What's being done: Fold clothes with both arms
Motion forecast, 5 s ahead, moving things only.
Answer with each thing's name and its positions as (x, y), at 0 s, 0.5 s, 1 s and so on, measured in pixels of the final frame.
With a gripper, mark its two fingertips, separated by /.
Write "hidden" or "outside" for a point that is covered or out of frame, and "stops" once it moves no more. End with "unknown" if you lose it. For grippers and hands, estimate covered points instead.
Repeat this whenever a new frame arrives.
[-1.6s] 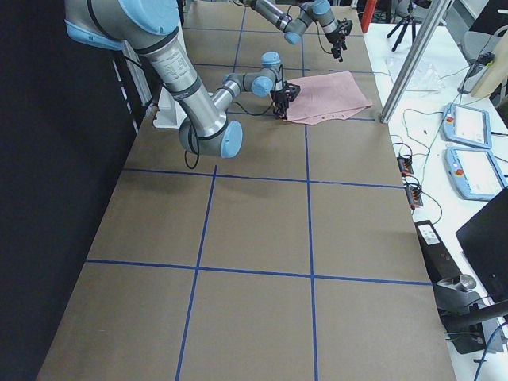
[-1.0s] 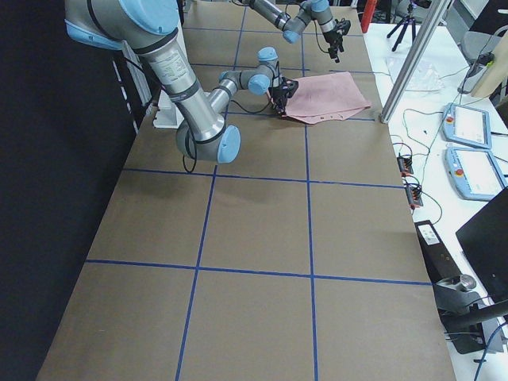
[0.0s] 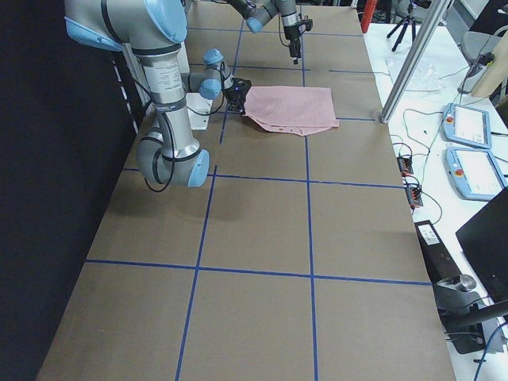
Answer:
pink cloth: (290, 110) (289, 110) (289, 110) (288, 110) (288, 110) (288, 110) (286, 109) (277, 109) (268, 109) (263, 109) (263, 110)
robot's left gripper: (299, 61)/(296, 66) (258, 73)/(258, 78) (245, 83)/(246, 87) (239, 86)/(240, 91) (238, 88)/(239, 92) (238, 89)/(238, 93) (238, 91)/(238, 93) (238, 90)/(238, 90) (233, 76)/(233, 76) (227, 61)/(227, 61) (250, 66)/(250, 66)
robot's right gripper: (245, 113)/(245, 114) (243, 113)/(242, 114) (243, 114)/(242, 114) (243, 114)/(242, 114) (243, 114)/(242, 115) (243, 114)/(242, 115) (242, 115)/(242, 116) (242, 117)/(242, 118) (232, 106)/(231, 107) (222, 99)/(221, 99) (237, 100)/(237, 101)

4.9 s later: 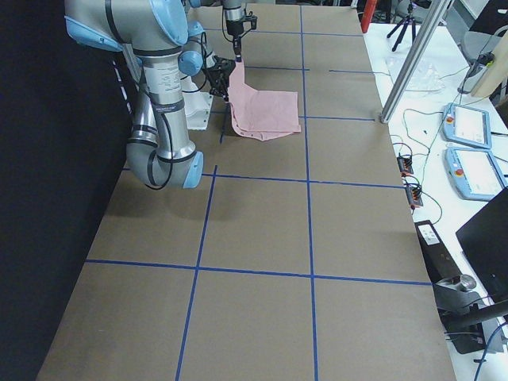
pink cloth: (262, 110) (269, 111) (275, 113) (278, 112) (282, 111) stops
robot's left gripper: (246, 65)/(246, 65) (270, 69)/(270, 69) (303, 81)/(303, 81) (323, 69)/(321, 77) (320, 52)/(316, 61) (323, 7)/(315, 17) outside outside outside stops
robot's right gripper: (233, 100)/(233, 101) (261, 105)/(261, 106) (299, 121)/(298, 123) (325, 119)/(323, 130) (329, 122)/(330, 137) (332, 170)/(340, 190) (308, 235)/(317, 263) (268, 268)/(270, 299) (268, 257)/(270, 286) (264, 242)/(266, 270) (256, 247)/(257, 275)

